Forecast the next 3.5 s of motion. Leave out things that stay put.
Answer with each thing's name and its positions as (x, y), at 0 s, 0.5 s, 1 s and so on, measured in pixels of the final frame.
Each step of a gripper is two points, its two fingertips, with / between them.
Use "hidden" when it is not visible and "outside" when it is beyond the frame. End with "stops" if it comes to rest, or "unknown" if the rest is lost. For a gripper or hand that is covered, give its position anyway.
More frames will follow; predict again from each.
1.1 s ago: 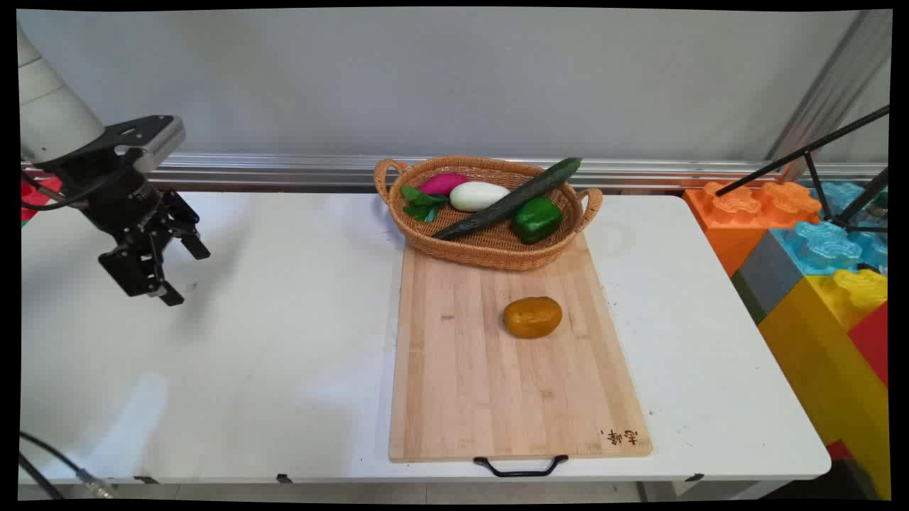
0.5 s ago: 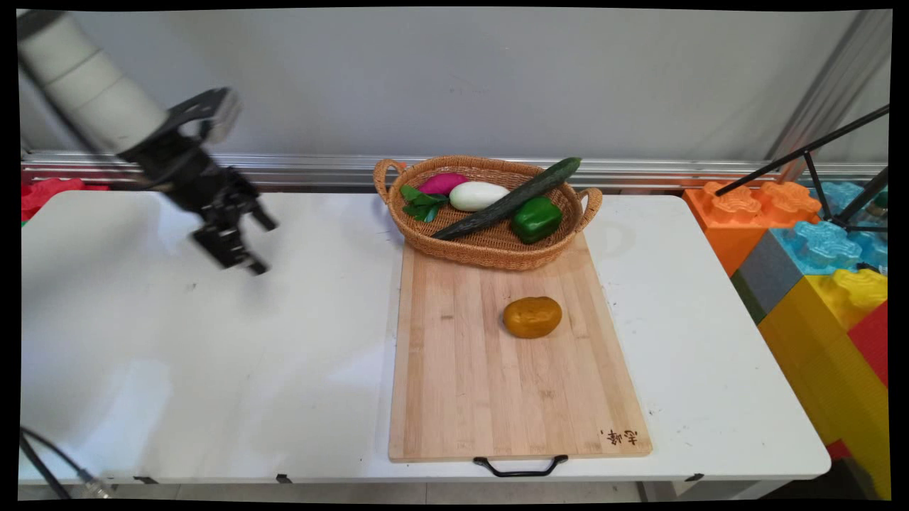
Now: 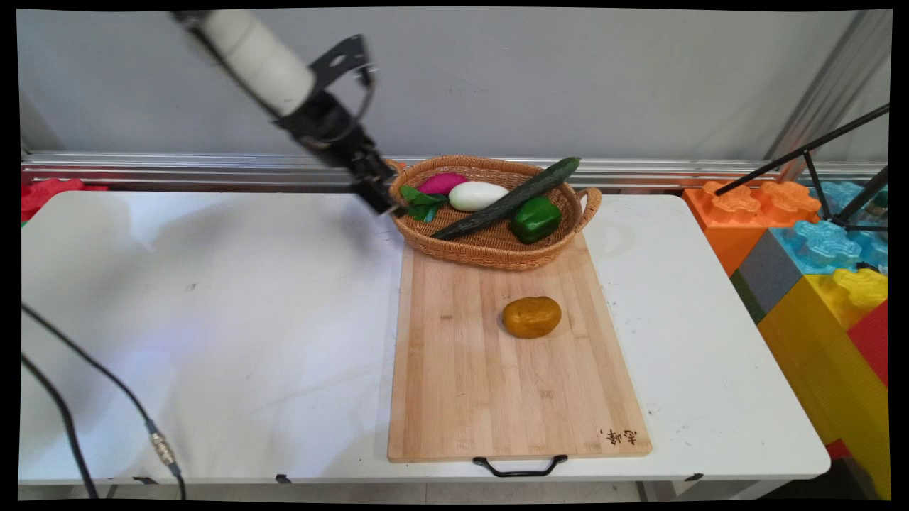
dark green cucumber: (508, 203) (508, 203) (508, 203) (522, 206) (544, 212) (566, 217) (561, 265) (543, 333)
black robot gripper: (402, 213)/(396, 175) (456, 214)/(444, 182) (483, 227)/(472, 199) (502, 235)/(491, 209) (519, 239)/(509, 214) (537, 243)/(527, 220) (528, 287)/(521, 264) (507, 352)/(503, 327)

